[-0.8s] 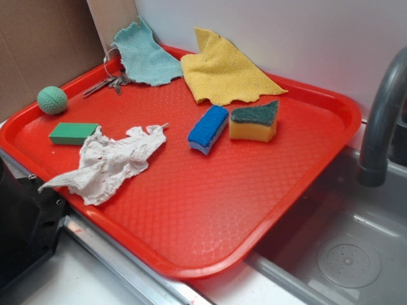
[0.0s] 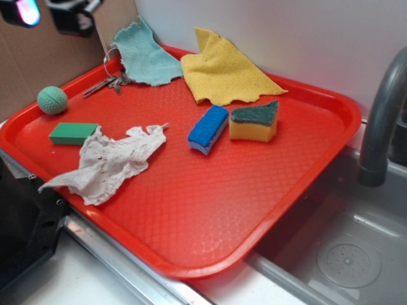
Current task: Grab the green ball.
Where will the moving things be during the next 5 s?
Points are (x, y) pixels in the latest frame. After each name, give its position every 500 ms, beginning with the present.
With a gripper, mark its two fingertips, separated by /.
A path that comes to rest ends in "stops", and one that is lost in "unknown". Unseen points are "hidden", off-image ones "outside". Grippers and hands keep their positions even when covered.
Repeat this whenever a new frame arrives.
green textured ball: (52, 100) (52, 100) (52, 100) (52, 100) (52, 100) (52, 103) (61, 98) (69, 91) (71, 90) (71, 90) (76, 92)
robot's right gripper: (42, 29)/(87, 36) (107, 40)/(150, 32) (74, 34)/(117, 16) (52, 37)/(97, 16) (49, 84)/(92, 67) (50, 112)/(92, 101) (70, 105)/(100, 100) (59, 79)/(105, 70) (58, 83)/(103, 74) (70, 93)/(111, 81) (81, 100)/(119, 86)

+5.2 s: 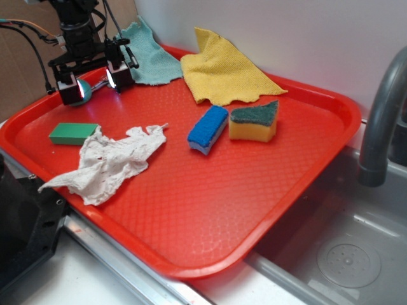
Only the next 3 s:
green textured ball: (78, 92) (77, 92) (75, 91) (79, 90) (85, 89) (91, 59) (82, 44)
robot's right gripper: (81, 102)/(118, 87) (70, 103)/(109, 84) (63, 98)/(103, 79) (55, 103)/(94, 87) (73, 103)/(100, 94) (90, 73)/(112, 67) (76, 53)/(99, 53)

